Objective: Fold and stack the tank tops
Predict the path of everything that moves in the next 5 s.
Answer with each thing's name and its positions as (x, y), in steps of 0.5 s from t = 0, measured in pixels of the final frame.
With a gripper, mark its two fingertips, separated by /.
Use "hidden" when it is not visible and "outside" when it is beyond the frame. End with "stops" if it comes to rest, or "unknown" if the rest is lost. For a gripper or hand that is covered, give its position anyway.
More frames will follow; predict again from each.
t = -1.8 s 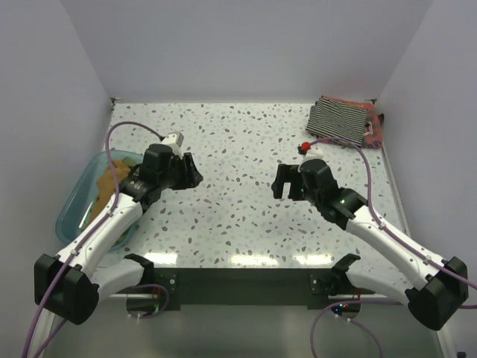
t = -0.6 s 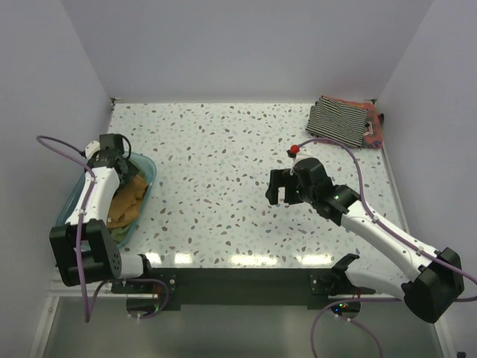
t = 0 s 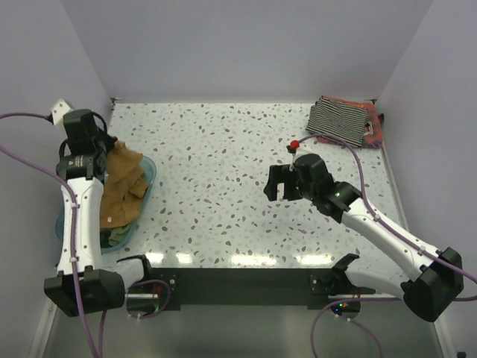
brown tank top: (120, 186) (176, 124) (239, 165) (246, 182) (245, 184) (245, 184) (245, 184) (245, 184) (245, 184) (239, 188) (232, 192)
robot's left gripper: (105, 139)/(105, 139) (203, 63)/(203, 63) (235, 189)/(235, 189) (227, 201)/(236, 201) (254, 183)/(262, 183) (263, 186)/(273, 187) (260, 179)/(269, 180) (261, 179)/(267, 180) (264, 178)/(264, 178) (203, 168)/(203, 168) (183, 201)/(183, 201)
robot's right gripper: (265, 190)/(289, 187) (272, 168)/(298, 167) (284, 176)/(311, 177) (276, 192)/(301, 193) (288, 179)/(297, 182) (303, 180)/(313, 184) (303, 185)/(312, 188) (303, 186)/(312, 189) (300, 187)/(309, 191) (273, 203)/(283, 204) (251, 219)/(261, 219)

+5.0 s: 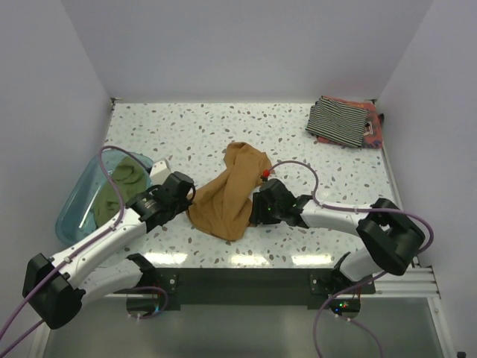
brown tank top: (231, 192) (234, 186) (239, 175) (240, 151) (238, 105) (242, 122) (244, 155) (244, 155) (243, 156) (243, 156) (248, 154)
robot's left gripper: (183, 201)/(183, 201) (183, 197)/(183, 197) (170, 138)/(170, 138) (175, 87)/(175, 87) (190, 23)/(190, 23) (189, 173)/(189, 173) (181, 193)/(191, 187) (187, 202)/(197, 197) (195, 197)/(197, 197) (190, 199)/(190, 199) (189, 194)/(189, 194)
robot's right gripper: (250, 219)/(261, 219) (266, 220)/(266, 220) (308, 133)/(308, 133) (311, 93)/(311, 93) (297, 44)/(297, 44) (295, 177)/(297, 177) (298, 193)/(314, 198) (296, 194)/(308, 197) (297, 194)/(307, 197) (295, 196)/(301, 198) (305, 191)/(305, 191)

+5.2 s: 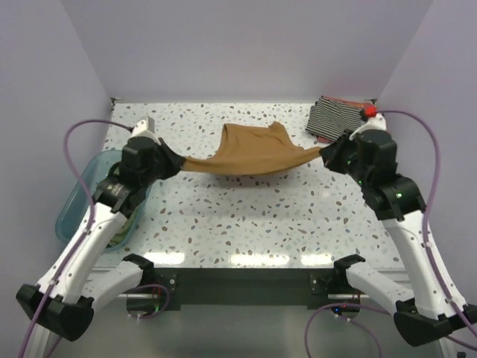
brown tank top: (253, 151) (253, 170) (239, 92) (235, 107) (244, 167) (251, 184) stops
robot's left gripper: (184, 159)/(184, 159) (174, 99)/(174, 99) (187, 31)/(187, 31) (184, 111)/(184, 111) (201, 212)/(201, 212) (199, 234)/(199, 234) (194, 228)/(200, 224) (195, 161)/(200, 159) stops
robot's right gripper: (322, 150)/(322, 150) (333, 95)/(333, 95) (296, 33)/(296, 33) (294, 118)/(294, 118) (307, 212)/(307, 212) (322, 217)/(324, 217) (314, 210)/(323, 211) (221, 231)/(228, 229) (206, 235)/(214, 233) (202, 241)/(212, 239) (210, 242)/(222, 240)

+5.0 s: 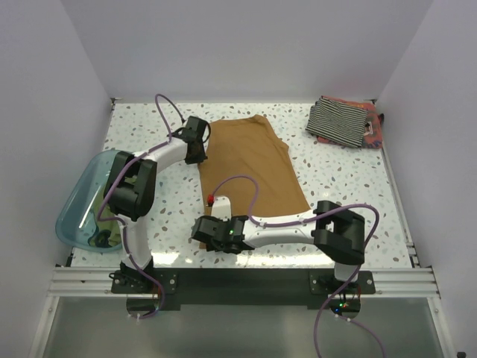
robot's left gripper: (198, 161)/(198, 161) (198, 161)/(198, 161) (198, 161)/(198, 161) (198, 161)/(198, 161) (195, 158)/(195, 158) (185, 161)/(185, 161) (197, 149)/(197, 149) (221, 151)/(221, 151) (224, 154)/(224, 154) (226, 148)/(228, 147) (224, 154)/(224, 154)
robot's right gripper: (211, 242)/(222, 240) (192, 246)/(204, 243) (200, 244)/(207, 242) (205, 244)/(205, 244) (214, 242)/(214, 242) (198, 250)/(198, 250) (216, 238)/(216, 238) (241, 242)/(241, 242) (244, 245)/(247, 244) (246, 238)/(256, 235) (228, 242)/(234, 238)

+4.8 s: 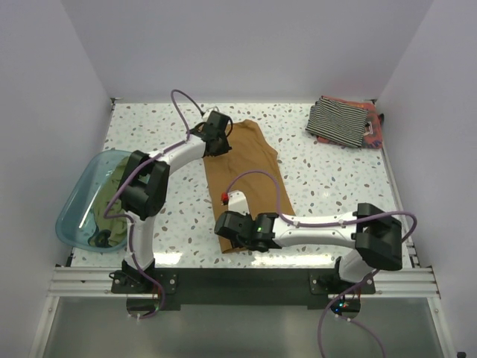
brown tank top: (250, 188) (245, 191) (239, 193) stops
robot's left gripper: (225, 151)/(225, 151) (223, 157)/(223, 157) (214, 148)/(220, 147) (223, 134)/(232, 133) (259, 207)/(263, 208) (278, 237)/(285, 240) (280, 248)/(289, 254) (282, 253)/(282, 253) (276, 258)/(276, 258) (262, 250)/(262, 250) (245, 254)/(245, 254)
robot's right gripper: (234, 236)/(241, 233) (214, 250)/(219, 247) (190, 242)/(200, 235) (264, 159)/(274, 161) (273, 171)/(281, 174) (274, 171)/(276, 171) (276, 170)/(276, 171) (276, 170)/(277, 170) (287, 168)/(287, 169) (279, 161)/(279, 161) (247, 163)/(247, 163)

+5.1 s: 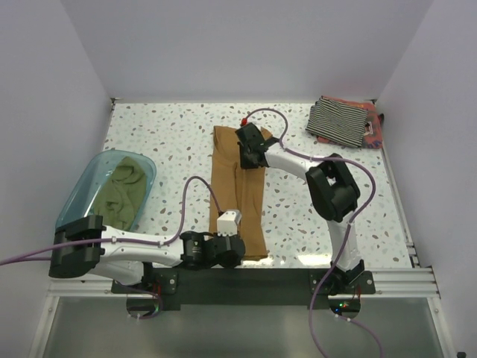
brown tank top: (238, 193) (238, 194) (237, 195) (237, 195) (237, 195) (236, 197) (235, 200) (233, 203) stops
robot's left gripper: (242, 256)/(242, 256) (232, 256)/(237, 257) (232, 231)/(235, 230) (259, 218)/(259, 218) (259, 223)/(259, 223) (260, 224)/(260, 224) (260, 224)/(260, 224) (249, 236)/(249, 236) (243, 241)/(243, 241) stops
robot's right gripper: (245, 165)/(246, 165) (236, 166)/(248, 164) (248, 147)/(260, 147) (268, 135)/(279, 137) (267, 133)/(271, 134) (264, 133)/(271, 133) (264, 134)/(270, 135) (266, 142)/(277, 142) (269, 142)/(279, 143) (273, 146)/(283, 146) (274, 153)/(278, 153)

